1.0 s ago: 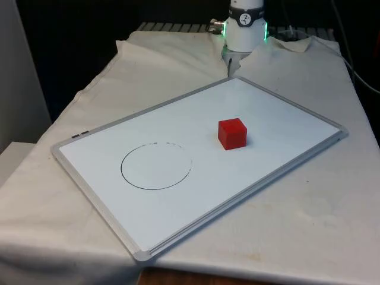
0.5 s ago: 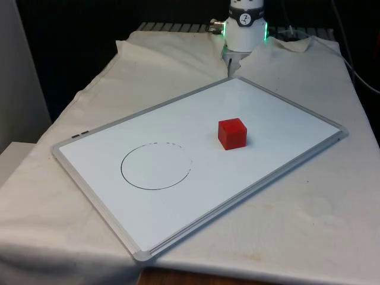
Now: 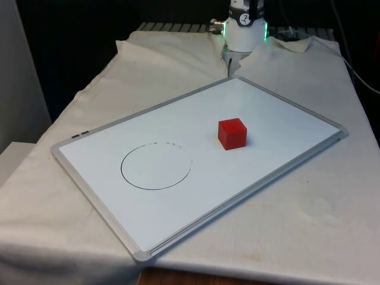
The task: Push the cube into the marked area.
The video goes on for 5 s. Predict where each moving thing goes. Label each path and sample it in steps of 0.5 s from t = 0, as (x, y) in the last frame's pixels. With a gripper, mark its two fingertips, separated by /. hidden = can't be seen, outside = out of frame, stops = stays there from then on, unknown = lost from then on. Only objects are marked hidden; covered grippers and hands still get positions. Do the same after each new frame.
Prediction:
red cube: (232, 134) (232, 134) (232, 134) (232, 134) (232, 134) (232, 134) (228, 134) (217, 139) (204, 147) (190, 150) (176, 152)
black robot gripper: (252, 18)/(255, 18) (259, 43)/(262, 43) (266, 68)/(270, 68) (270, 91)/(273, 91) (266, 112)/(269, 112) (254, 128)/(258, 128) (241, 131)/(244, 131) (231, 136)/(234, 136) (222, 148)/(225, 148) (208, 156)/(212, 156) (193, 158)/(197, 158)

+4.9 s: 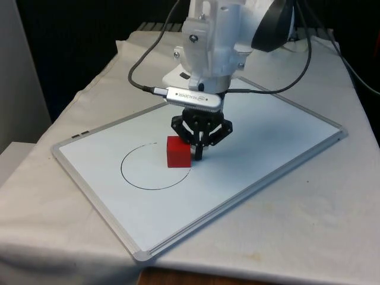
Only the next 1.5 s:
red cube: (179, 152) (164, 152) stops
black robot gripper: (197, 159)/(200, 159) (181, 156)/(184, 156) (184, 157)/(188, 157) (202, 153)/(206, 154)

